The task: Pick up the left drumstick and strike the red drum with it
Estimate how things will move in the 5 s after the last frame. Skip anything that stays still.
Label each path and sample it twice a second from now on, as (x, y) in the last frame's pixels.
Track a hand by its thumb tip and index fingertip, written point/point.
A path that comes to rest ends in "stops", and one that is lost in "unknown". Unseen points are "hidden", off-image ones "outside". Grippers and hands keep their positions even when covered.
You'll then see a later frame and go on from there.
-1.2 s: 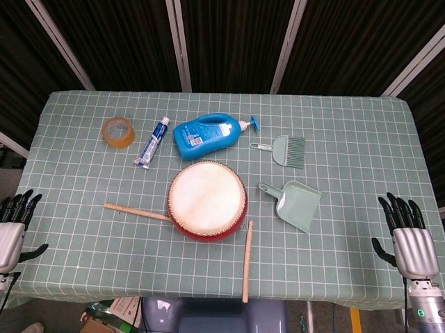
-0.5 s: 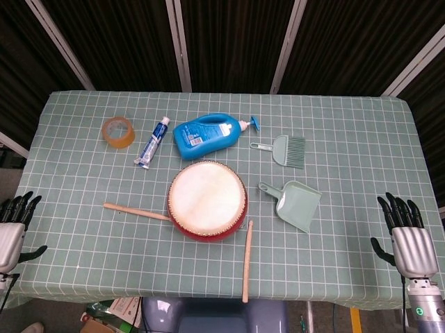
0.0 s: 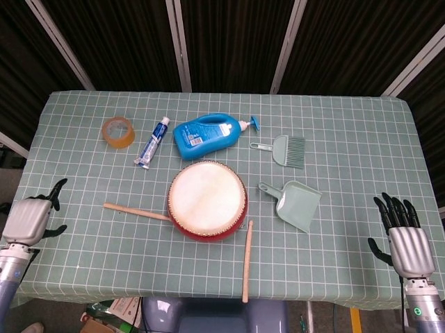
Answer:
wooden drumstick: (138, 212) (138, 212) (139, 212) (141, 212) (141, 213) (137, 212) (136, 205) (157, 184) (181, 176) (183, 184) (198, 175)
left robot hand: (65, 226)/(66, 180) (102, 213)/(104, 200) (116, 213)/(119, 202) (120, 211)/(122, 202) (122, 212)/(124, 204) (117, 211)/(119, 204) (111, 202)/(112, 194) (130, 183)/(131, 174) (157, 176)/(159, 167) (160, 182)/(163, 173) (170, 170)/(172, 162)

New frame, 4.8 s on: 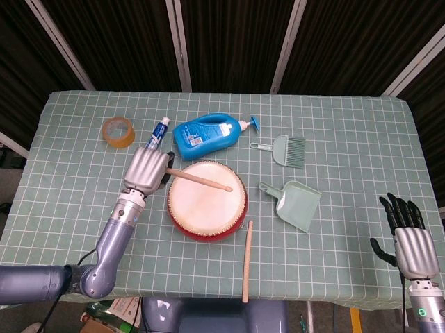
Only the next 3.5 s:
wooden drumstick: (194, 178) (203, 171) (165, 195) (160, 190) (125, 200) (98, 217) (113, 221) (117, 224)
left robot hand: (168, 176)/(170, 167) (173, 162)/(175, 153) (145, 196)/(147, 187) (138, 188)/(140, 178) (107, 199)/(108, 191) (88, 219)/(89, 209) (92, 222)/(95, 200) (94, 222)/(96, 187)

